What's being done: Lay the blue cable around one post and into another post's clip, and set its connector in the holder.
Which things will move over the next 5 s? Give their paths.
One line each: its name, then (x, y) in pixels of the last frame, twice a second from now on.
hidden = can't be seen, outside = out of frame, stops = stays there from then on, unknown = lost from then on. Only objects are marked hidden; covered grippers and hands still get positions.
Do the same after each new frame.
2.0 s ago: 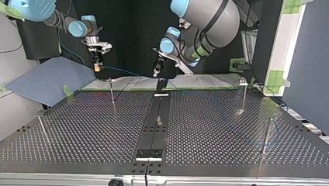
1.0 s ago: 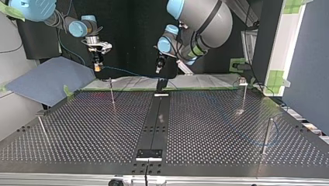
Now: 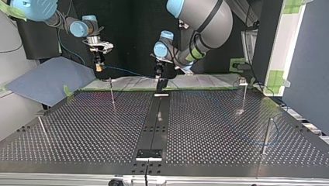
blue cable with connector: (212, 99) (212, 99) (212, 99) (212, 99) (212, 99) (212, 99) (210, 99) (208, 99) (207, 98) (206, 98) (204, 99)
robot's left gripper: (157, 78) (159, 80) (159, 80) (159, 80) (159, 80) (158, 80) (156, 78) (146, 74) (143, 71) (140, 71) (132, 71)
robot's right gripper: (101, 68) (101, 67) (100, 68) (100, 68) (100, 68) (100, 68) (99, 68) (94, 68) (86, 71) (81, 72) (77, 76)

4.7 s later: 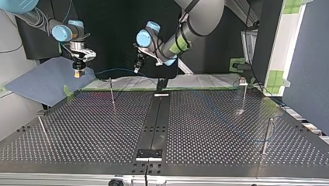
robot's left gripper: (136, 72) (130, 72) (130, 74) (130, 76) (133, 79) (133, 79) (135, 80) (134, 79) (130, 75) (125, 69) (127, 72)
robot's right gripper: (80, 74) (75, 77) (72, 77) stops

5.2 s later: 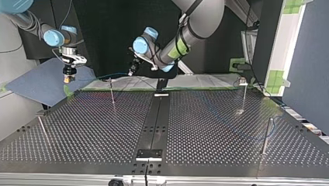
robot's left gripper: (130, 74) (133, 77) (132, 75) (134, 76) (135, 78) (136, 79) (136, 80) (136, 80) (135, 81) (134, 81) (134, 84)

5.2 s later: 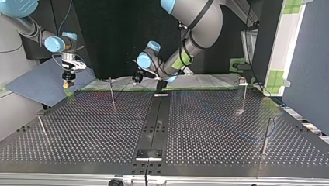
robot's left gripper: (134, 84) (134, 83) (128, 75) (125, 69) (127, 68) (127, 68) (131, 71) (131, 73) (137, 77) (145, 78) (152, 76)
robot's right gripper: (68, 84) (69, 84) (71, 85) (72, 85) (72, 85) (73, 85) (74, 85) (75, 84) stops

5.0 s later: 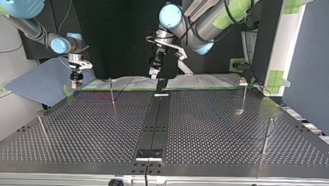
blue cable with connector: (207, 100) (207, 100) (207, 100) (207, 100) (206, 100) (204, 101) (203, 101) (199, 102) (194, 103) (188, 103) (185, 103)
robot's left gripper: (152, 76) (161, 73) (172, 66) (178, 55) (188, 48) (189, 48) (189, 48) (189, 48) (190, 48) stops
robot's right gripper: (77, 85) (78, 85) (78, 85) (78, 85) (77, 86) (76, 87) (71, 93) (77, 99) (73, 104) (67, 105) (60, 105)

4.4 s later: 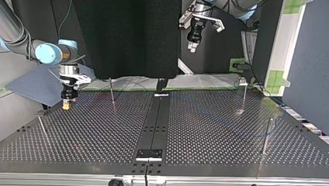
blue cable with connector: (189, 103) (185, 103) (182, 102) (180, 101) (179, 100) (179, 99) (179, 100) (179, 100) stops
robot's left gripper: (191, 49) (192, 50) (193, 49) (193, 49) (193, 49) (194, 49) (194, 49) (195, 49) (198, 49) stops
robot's right gripper: (69, 105) (60, 106) (51, 104) (39, 102) (32, 99) (35, 100) (33, 102) (38, 104) (36, 106) (42, 106) (42, 107)

